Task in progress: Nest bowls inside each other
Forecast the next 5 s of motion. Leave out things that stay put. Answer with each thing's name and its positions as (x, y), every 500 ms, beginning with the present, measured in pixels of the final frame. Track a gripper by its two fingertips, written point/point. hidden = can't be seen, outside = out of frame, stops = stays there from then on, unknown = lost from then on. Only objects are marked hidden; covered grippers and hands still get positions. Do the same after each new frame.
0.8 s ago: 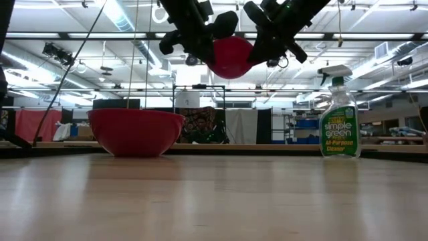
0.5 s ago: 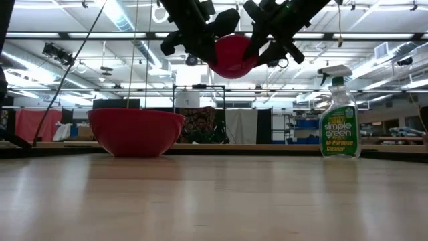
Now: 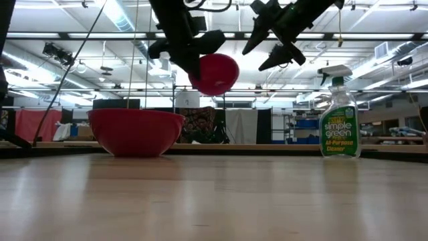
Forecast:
small red bowl: (213, 74) (181, 85) (142, 106) hidden hidden hidden hidden hidden hidden hidden hidden
robot's left gripper: (199, 76)/(200, 76) (172, 84)/(173, 84) (131, 105)/(132, 105) (124, 124)/(128, 124) (121, 108)/(136, 106) (135, 78)/(146, 70) (132, 75)/(137, 65) (123, 64)/(124, 56) (123, 60)/(123, 55) (122, 97)/(123, 94) (122, 97)/(123, 96)
robot's right gripper: (243, 55)/(258, 70) (271, 55)/(285, 66) (271, 57)/(285, 68) (261, 58)/(275, 71) (264, 58)/(278, 71) (282, 48)/(290, 63) (300, 49)/(301, 65) (315, 51)/(314, 66) (320, 32)/(316, 48) (314, 52)/(313, 64) (314, 57)/(313, 66)

